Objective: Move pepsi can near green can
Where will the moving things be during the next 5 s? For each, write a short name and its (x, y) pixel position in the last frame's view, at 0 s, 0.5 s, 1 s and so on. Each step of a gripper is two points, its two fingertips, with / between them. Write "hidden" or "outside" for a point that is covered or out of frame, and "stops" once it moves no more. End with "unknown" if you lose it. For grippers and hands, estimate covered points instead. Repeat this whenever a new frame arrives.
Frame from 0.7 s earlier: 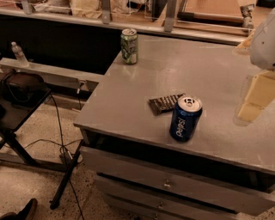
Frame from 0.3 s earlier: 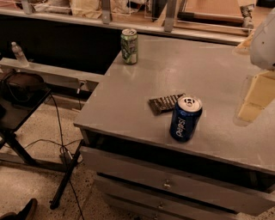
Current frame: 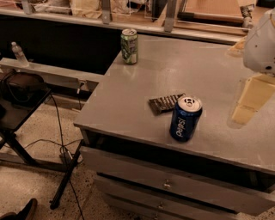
blue pepsi can: (186, 119) (186, 119) (186, 119) (186, 119) (186, 120) (191, 105) (195, 90) (190, 55) (184, 37) (176, 29) (158, 25)
robot gripper: (233, 126)/(228, 52) (212, 132)/(200, 61) (191, 141)/(180, 71) (186, 133)/(178, 84) (180, 125)/(176, 97) (185, 110)/(180, 82) (190, 95)/(184, 68) (182, 57)/(180, 34) (176, 37)/(175, 17) (167, 29)/(168, 10) (150, 27)/(154, 9)

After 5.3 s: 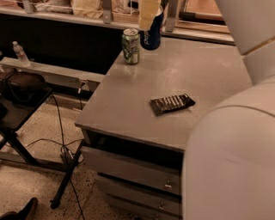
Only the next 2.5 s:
blue pepsi can: (152, 27) (147, 36) (146, 44) (146, 50) stops
robot gripper: (144, 30)/(148, 13) (140, 37)/(144, 22) (139, 45)/(144, 30) (140, 50)/(144, 35) (140, 51)/(145, 37) (145, 55)/(148, 34)

